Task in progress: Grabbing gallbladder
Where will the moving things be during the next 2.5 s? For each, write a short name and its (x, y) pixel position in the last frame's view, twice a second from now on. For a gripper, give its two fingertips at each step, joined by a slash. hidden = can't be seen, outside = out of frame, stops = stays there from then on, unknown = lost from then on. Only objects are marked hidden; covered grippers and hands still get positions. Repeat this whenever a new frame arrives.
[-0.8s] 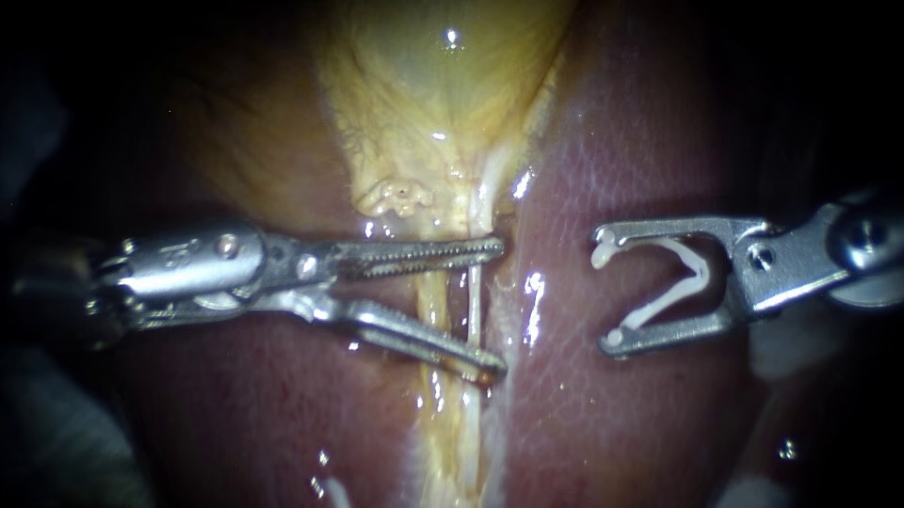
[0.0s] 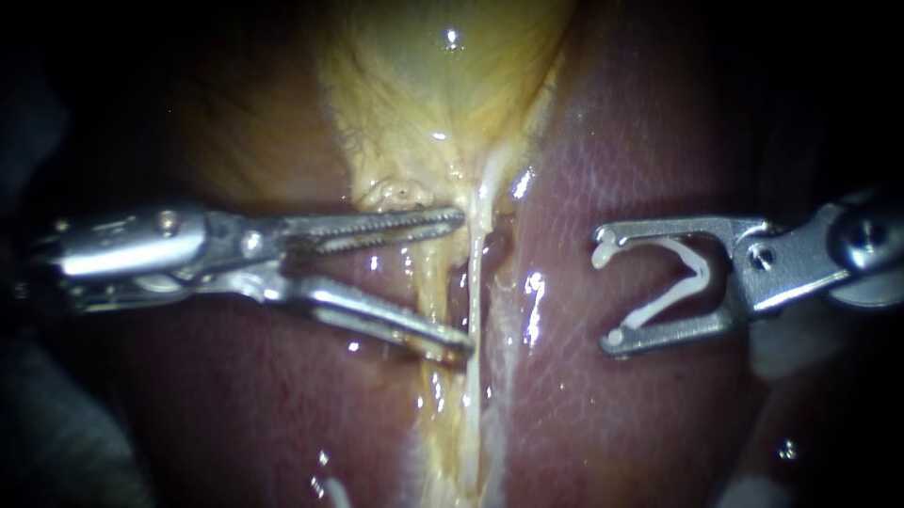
left gripper: (463, 217)/(472, 353) (421, 167)/(432, 294) (411, 141)/(421, 246) (407, 147)/(415, 234) (404, 151)/(409, 201) (403, 155)/(404, 175)

